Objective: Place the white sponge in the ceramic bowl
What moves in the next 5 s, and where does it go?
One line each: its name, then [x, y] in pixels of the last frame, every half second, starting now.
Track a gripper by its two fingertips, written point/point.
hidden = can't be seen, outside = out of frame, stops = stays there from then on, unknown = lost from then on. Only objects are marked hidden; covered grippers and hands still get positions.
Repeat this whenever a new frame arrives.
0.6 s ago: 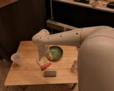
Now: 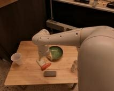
robot's right gripper: [40, 60]/[51, 59] [40, 60]/[51, 59] [40, 60]/[51, 59] [40, 60]/[53, 59] [38, 60]/[55, 58] [39, 61]/[55, 58] [42, 60]/[57, 57] [43, 60]/[59, 56] [45, 60]/[60, 56] [46, 60]/[61, 56] [47, 61]/[62, 56]

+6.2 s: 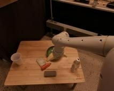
robot's right gripper: [49, 61]/[63, 57] [41, 62]/[55, 55] [27, 64]/[41, 54] [26, 62]/[39, 53] [30, 62]/[42, 54] [30, 62]/[42, 54] [30, 63]/[43, 55] [31, 63]/[43, 55] [30, 63]/[43, 55] [31, 63]/[43, 56] [31, 64]/[43, 56]

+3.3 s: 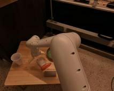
robot's right gripper: [30, 62]/[43, 55] [30, 63]/[43, 55] [31, 63]/[43, 56] [31, 63]/[43, 56] [31, 64]/[43, 56] [31, 64]/[43, 57] [32, 64]/[44, 57] [34, 64]/[42, 59] [37, 62]/[40, 60] [37, 60]/[39, 59] [38, 60]/[40, 59]

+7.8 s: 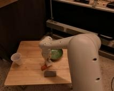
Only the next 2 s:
white sponge: [49, 63] [46, 59] [45, 53] [50, 52] [52, 51]
robot's right gripper: [44, 61]/[49, 58] [44, 56]/[45, 56] [41, 50]/[42, 49] [47, 48]/[48, 47] [48, 48]/[51, 47]

